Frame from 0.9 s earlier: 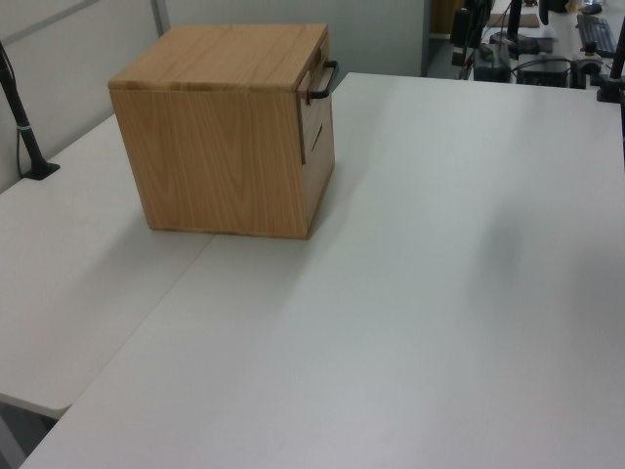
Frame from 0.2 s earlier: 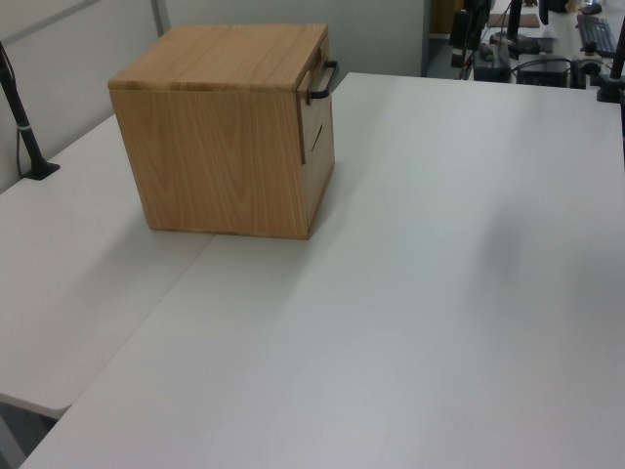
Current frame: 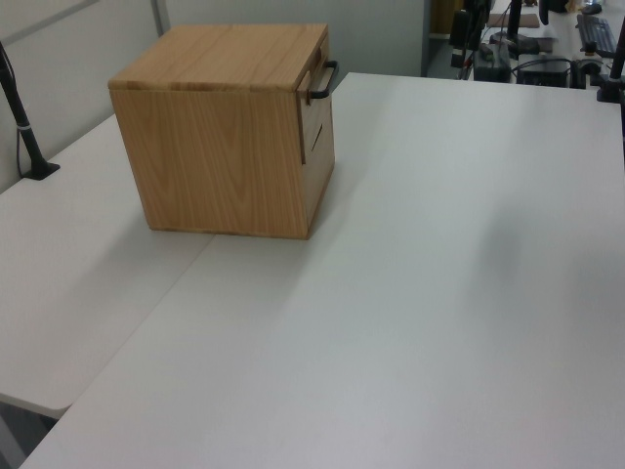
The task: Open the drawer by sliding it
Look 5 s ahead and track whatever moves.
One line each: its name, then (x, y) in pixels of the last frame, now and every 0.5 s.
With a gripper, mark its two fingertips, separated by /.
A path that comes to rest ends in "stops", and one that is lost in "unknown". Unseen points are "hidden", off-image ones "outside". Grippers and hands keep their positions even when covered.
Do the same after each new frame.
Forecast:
wooden drawer with black handle: (244, 97) (244, 97) (244, 97) (244, 97) (244, 97) (244, 97) (244, 97) (246, 97) (247, 97) (252, 97) (271, 97)
gripper: (471, 52)/(456, 68) (471, 52)/(456, 68) (471, 54)/(454, 70) (444, 60)/(407, 65) (383, 72)/(358, 61) (351, 83)/(331, 71) (339, 91)/(323, 80) (338, 81)/(325, 72) (338, 80)/(330, 75) (339, 80)/(332, 76) (362, 81)/(355, 78)

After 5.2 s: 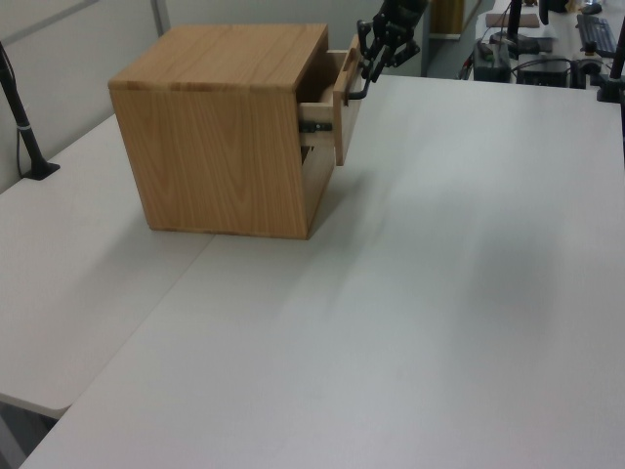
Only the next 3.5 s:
wooden drawer with black handle: (278, 98) (297, 98) (312, 99) (323, 99) stops
gripper: (370, 81)/(362, 78) (390, 81)/(382, 79) (405, 81)/(398, 79) (418, 80)/(409, 79) (439, 61)/(403, 57) (457, 34)/(421, 31) (470, 32)/(441, 40) (473, 38)/(455, 54)

